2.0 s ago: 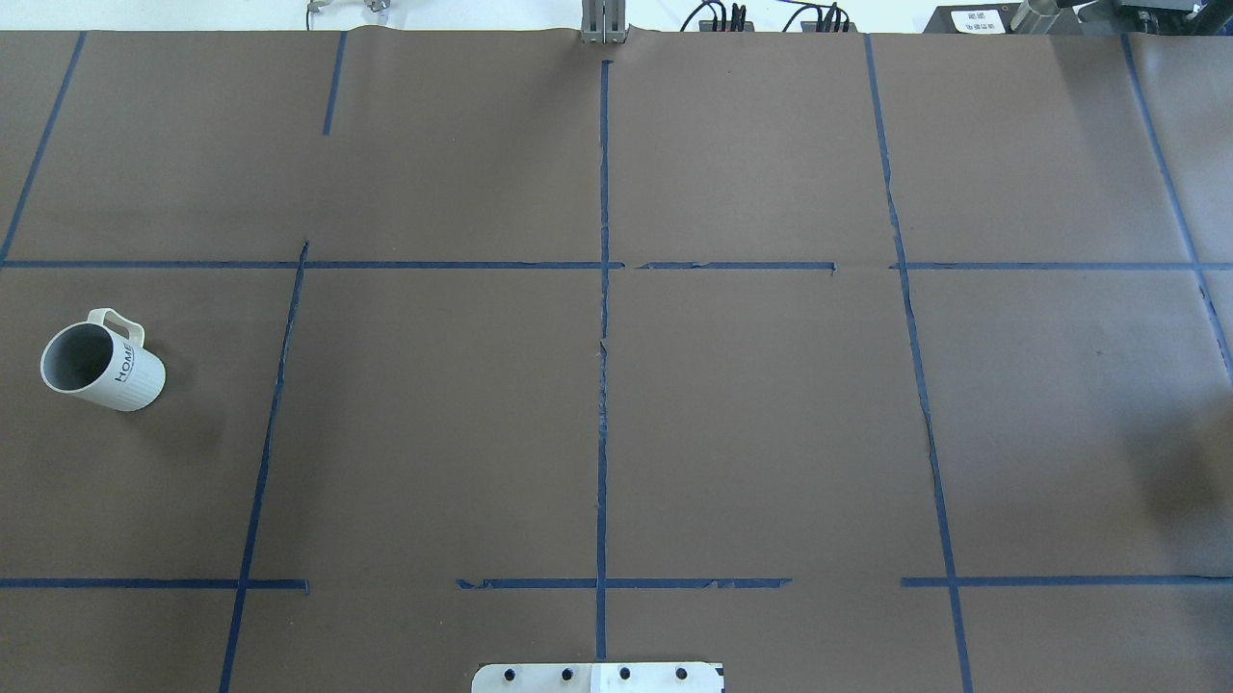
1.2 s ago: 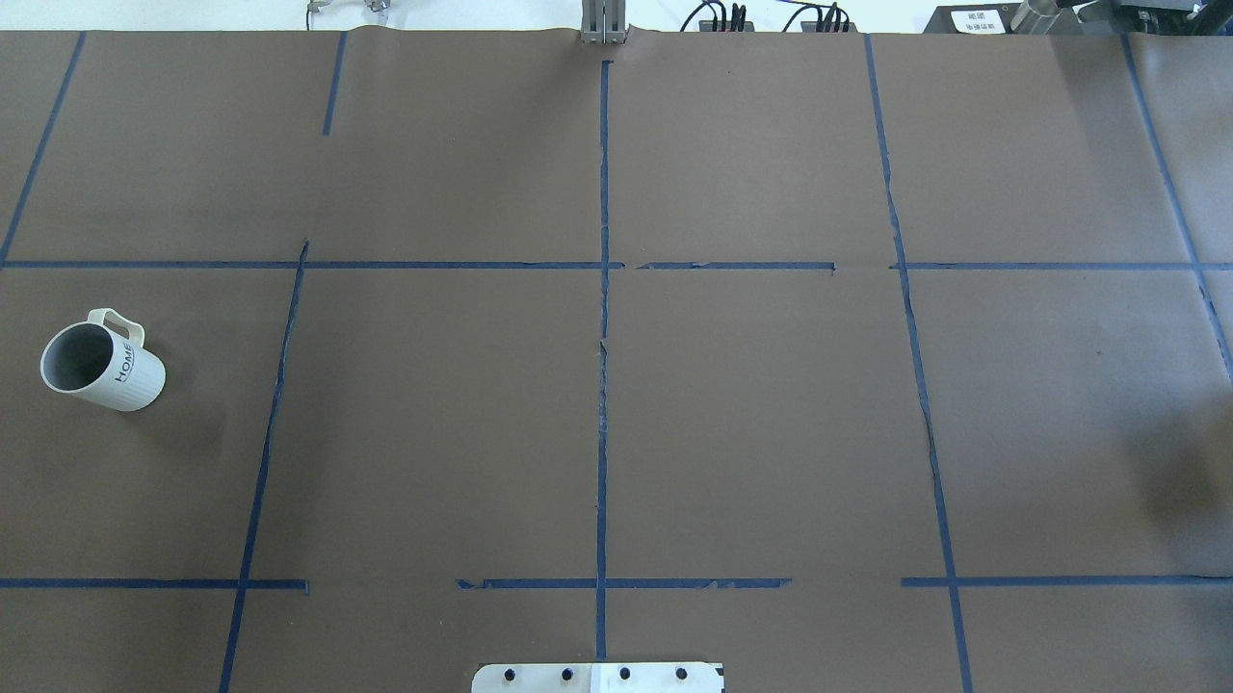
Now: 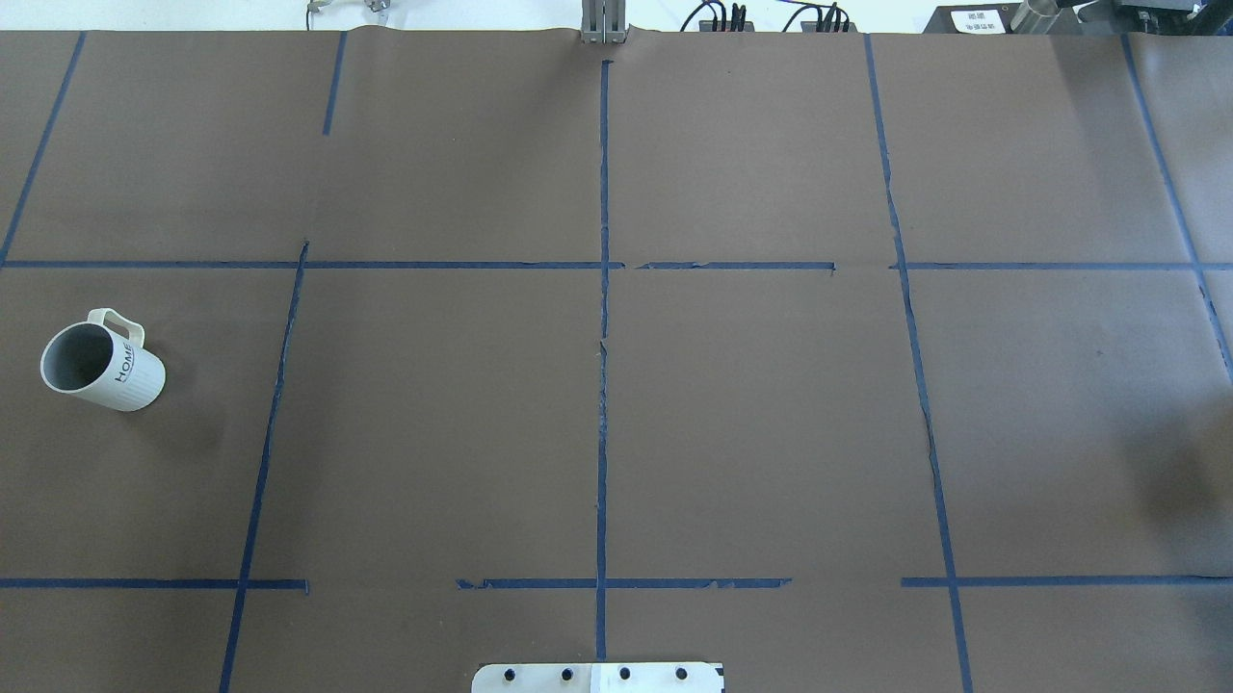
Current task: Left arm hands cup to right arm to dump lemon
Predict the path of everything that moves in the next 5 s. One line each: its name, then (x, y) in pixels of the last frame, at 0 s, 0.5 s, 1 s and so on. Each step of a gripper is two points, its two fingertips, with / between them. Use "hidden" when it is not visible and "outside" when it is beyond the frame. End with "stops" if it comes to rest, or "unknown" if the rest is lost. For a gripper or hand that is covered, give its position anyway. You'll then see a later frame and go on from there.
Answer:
white mug: (104, 364) (104, 364) (104, 364) (104, 364) (104, 364) (166, 327) (282, 279) (423, 272) (528, 247) (583, 261) (624, 300)
robot's left gripper: outside outside outside/(28, 344) (12, 364)/(86, 362) (56, 369)/(85, 369) (119, 338)/(122, 337) (238, 288)/(241, 288) (391, 285)/(395, 283) (494, 265)/(497, 263) (554, 285)/(558, 283) (597, 325)/(601, 323)
robot's right gripper: outside outside outside outside outside (1210, 302)/outside (1004, 247)/(1066, 218) (850, 256)/(912, 219) (699, 333)/(769, 289) (656, 368)/(726, 317) (634, 377)/(703, 324)

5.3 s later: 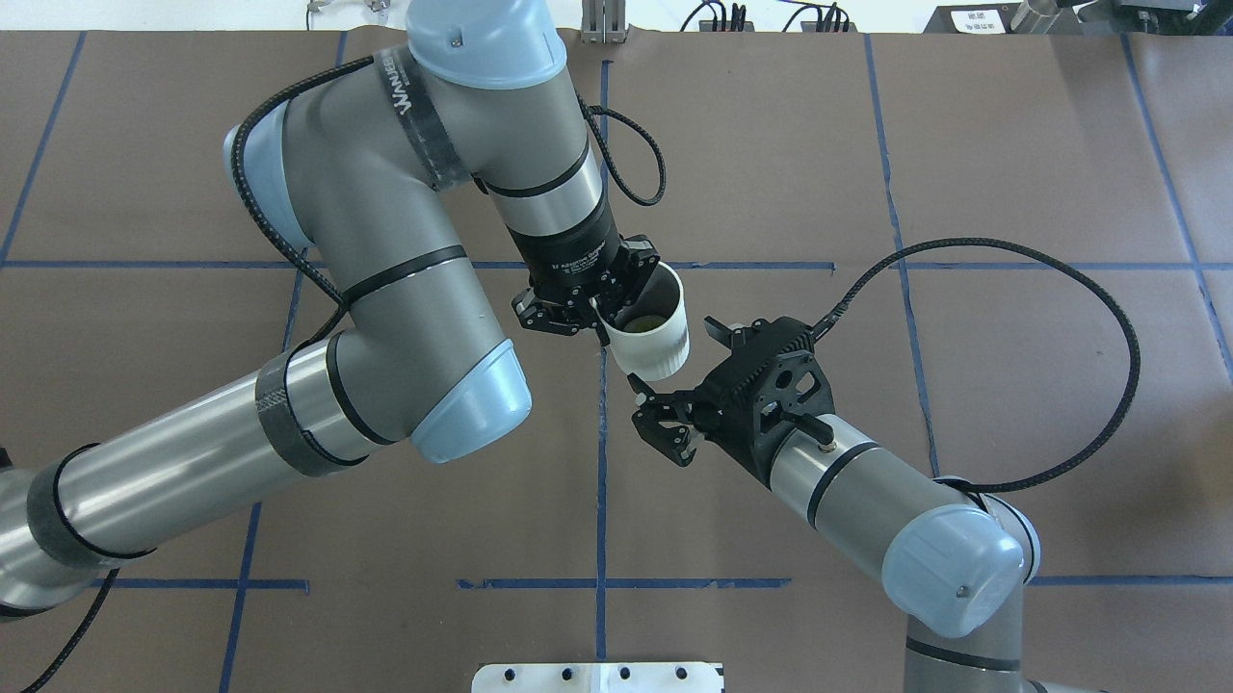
white mug: (645, 321) (654, 328) (663, 335) (669, 338) (673, 339) (712, 335) (833, 313) (1030, 299) (1210, 304) hidden hidden
lemon: (647, 333) (656, 340) (664, 346) (670, 349) (675, 351) (714, 348) (832, 329) hidden hidden hidden hidden
robot's left gripper: (607, 340)/(611, 338) (619, 355)/(623, 354) (623, 357)/(627, 355) (626, 362)/(632, 359) (604, 374)/(657, 349) (567, 375)/(657, 332) (488, 327)/(575, 279) (444, 323)/(528, 277) stops
robot's right gripper: (632, 377)/(702, 324) (633, 378)/(702, 325) (633, 381)/(701, 328) (635, 378)/(698, 329) (644, 377)/(704, 329) (663, 374)/(723, 327) (791, 360)/(855, 317) (1001, 314)/(1075, 283) (1191, 341)/outside outside outside

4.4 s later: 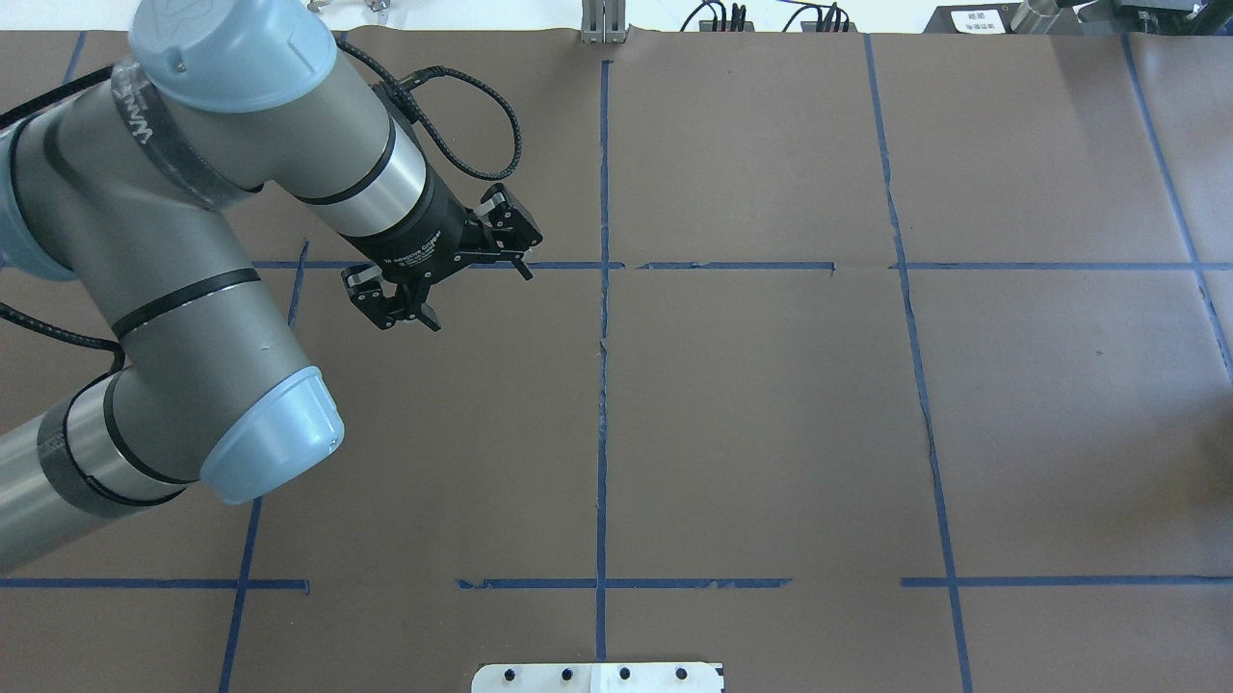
white mug: hidden hidden hidden hidden hidden hidden hidden hidden hidden (1208, 229) (1101, 186)
robot's right gripper: outside outside outside outside outside outside outside outside outside outside/(1184, 260) (1090, 154)/(1054, 212)

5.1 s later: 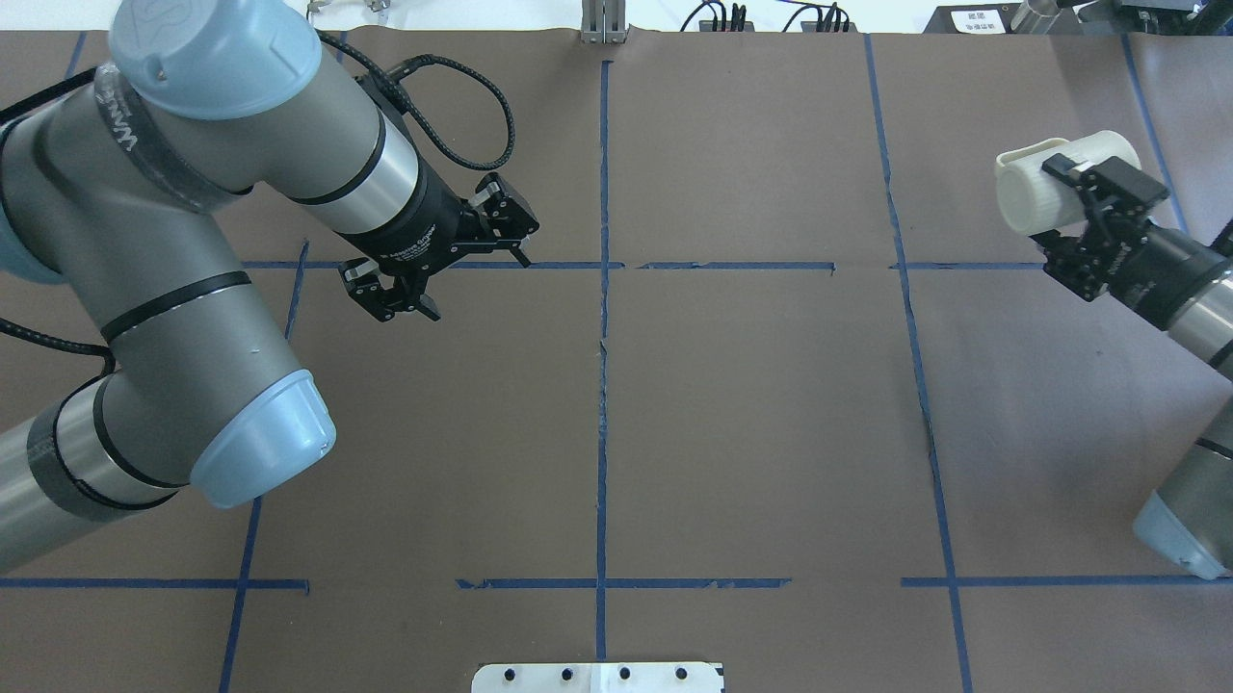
white mug: (1063, 183) (952, 193) (829, 233) (705, 272) (664, 285) (645, 289) (627, 294) (626, 302) (624, 302) (600, 304) (529, 275)
robot's left gripper: (440, 311)/(521, 263) (444, 303)/(525, 254) (476, 283)/(557, 235) (510, 275)/(590, 228) (536, 292)/(612, 249) (549, 317)/(624, 277) (557, 321)/(621, 287) (587, 310)/(593, 307) (586, 311)/(591, 308) (556, 316)/(560, 314) (498, 290)/(503, 288)
robot's right gripper: (1045, 160)/(1022, 214) (910, 199)/(930, 225) (776, 253)/(826, 247) (653, 303)/(717, 280) (610, 319)/(676, 288) (598, 319)/(664, 284) (594, 320)/(662, 284) (588, 339)/(663, 299) (590, 355)/(664, 313) stops

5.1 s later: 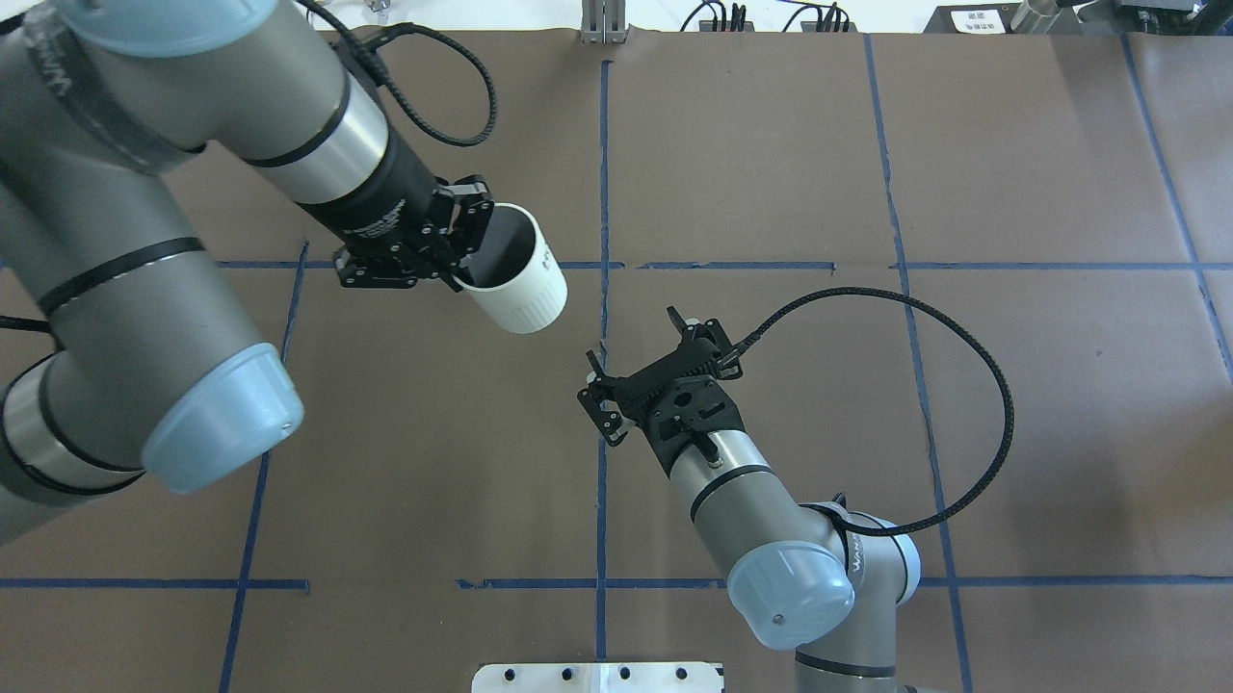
white mug: (511, 268) (354, 282) (255, 292) (155, 302) (77, 315) (85, 338) (94, 362) (100, 380) stops
robot's left gripper: (464, 285)/(469, 282) (292, 292)/(296, 291) (116, 282)/(121, 282) (46, 288)/(50, 288) (22, 314)/(27, 313) (26, 336)/(30, 336) (52, 362)/(56, 361) (52, 377)/(62, 377) (6, 376)/(64, 373) outside outside
robot's right gripper: (592, 352)/(666, 312) (632, 317)/(704, 280) (740, 260)/(807, 225) (868, 223)/(935, 195) (1032, 238)/(1095, 227) (1074, 254)/(1135, 246) (1074, 254)/(1135, 246) (1073, 253)/(1133, 245) (1087, 262)/(1148, 255) (1172, 329)/outside outside

